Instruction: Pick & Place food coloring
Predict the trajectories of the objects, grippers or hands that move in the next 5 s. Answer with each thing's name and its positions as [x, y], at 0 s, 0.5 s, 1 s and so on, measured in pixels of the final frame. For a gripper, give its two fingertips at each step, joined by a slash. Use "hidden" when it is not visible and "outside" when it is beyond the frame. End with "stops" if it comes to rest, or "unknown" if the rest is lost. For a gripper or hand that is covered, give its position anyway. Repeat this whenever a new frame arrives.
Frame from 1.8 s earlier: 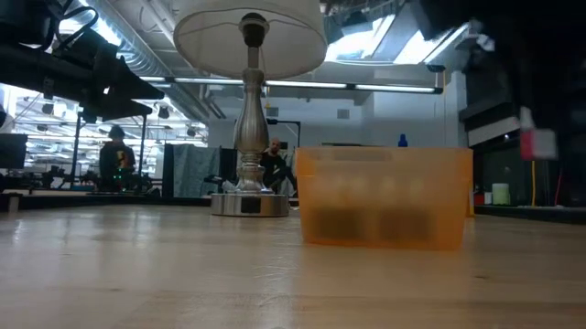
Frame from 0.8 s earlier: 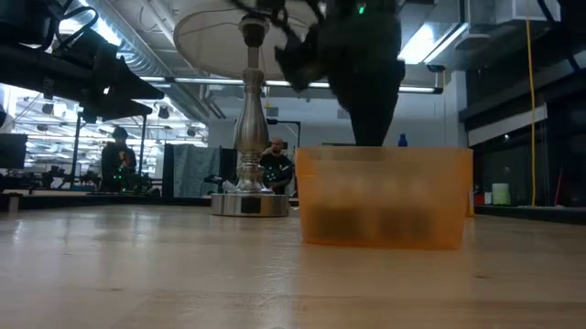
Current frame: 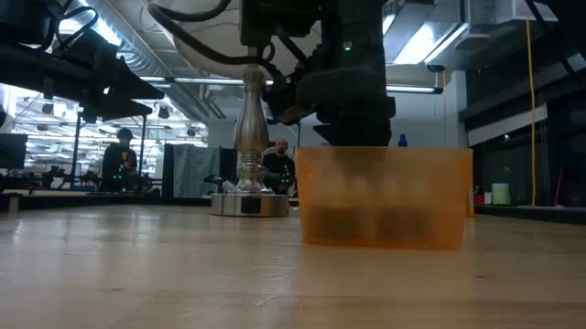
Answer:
small black food coloring bottle: hidden hidden hidden hidden hidden hidden hidden hidden hidden [504, 90] [444, 144]
robot's right gripper: [318, 168]/[325, 168] [316, 144]/[325, 146] [345, 106]/[353, 115] [448, 51]/[445, 83] outside outside outside outside outside [451, 35]/[446, 43] [360, 86]/[361, 90]

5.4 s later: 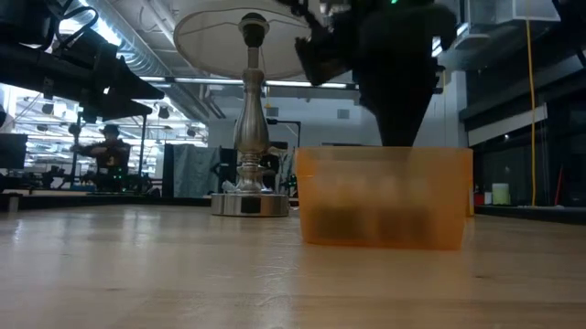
small black food coloring bottle: [396, 187] [386, 204] [385, 208] hidden hidden hidden hidden hidden hidden hidden hidden
robot's right gripper: [351, 131]/[353, 132] [336, 155]/[338, 155] [344, 166]/[348, 165] [338, 158]/[344, 158] [347, 103]/[354, 110] [456, 62]/[437, 85] outside/[570, 104] outside outside outside outside

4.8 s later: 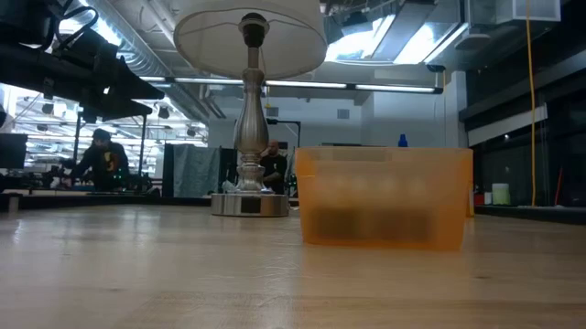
small dark bottle with white label: hidden hidden [482, 96] [452, 135] [423, 175] [399, 207] [398, 207] hidden hidden hidden hidden
robot's right gripper: outside outside [439, 50]/[437, 56] [368, 104]/[370, 107] [366, 159]/[368, 159] [358, 169]/[360, 169] [357, 167]/[360, 166] [365, 156]/[370, 155] [345, 100]/[357, 106] [340, 40]/[354, 54] [349, 7]/[362, 24]

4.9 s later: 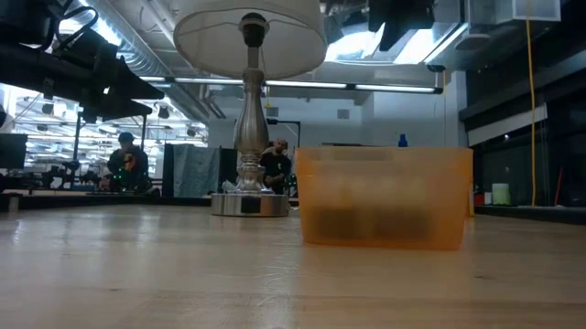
large yellow food coloring bottle: [460, 180] [460, 180] [460, 180] [460, 180] [460, 180] [460, 180] [460, 180] [457, 180] [455, 179] hidden [463, 131]
robot's right gripper: [344, 10]/[358, 27] [365, 4]/[376, 19] [400, 70]/[417, 71] [415, 108]/[442, 106] [436, 134]/[466, 129] [438, 151]/[468, 147] [435, 159]/[464, 155] [441, 159]/[460, 156] [438, 155]/[451, 153] [424, 135]/[435, 133] [430, 102]/[440, 103]

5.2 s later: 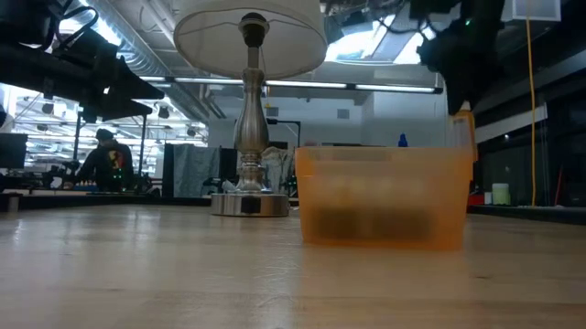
large yellow food coloring bottle: [463, 131] [483, 114] [402, 97] [365, 127] [344, 168] [335, 185] stops
robot's right gripper: [436, 90]/[446, 92] [448, 66]/[455, 72] [357, 33]/[366, 44] [302, 85]/[314, 91] [299, 120]/[310, 122] [298, 129]/[309, 132] [292, 124]/[312, 128] [306, 66]/[330, 78] [376, 48]/[395, 66] [394, 69]/[416, 72] [381, 107]/[407, 108]

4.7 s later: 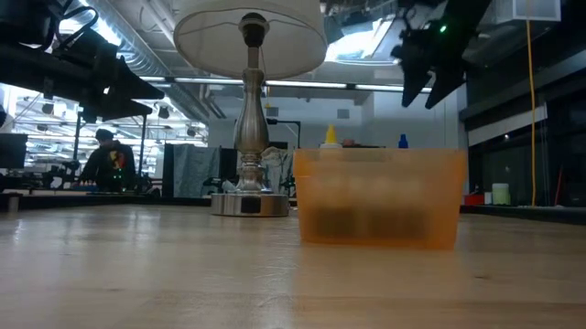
large orange food coloring bottle: hidden hidden hidden hidden hidden hidden hidden [525, 125] [465, 115] [394, 131] [365, 169]
robot's right gripper: [392, 82]/[416, 83] [370, 120]/[397, 121] [366, 144]/[392, 144] [365, 155]/[389, 154] [372, 155]/[383, 154] [376, 143]/[386, 143] [407, 97]/[417, 98] [480, 83]/[488, 86] [427, 49]/[432, 57] [344, 76]/[351, 81] [327, 115]/[334, 116]

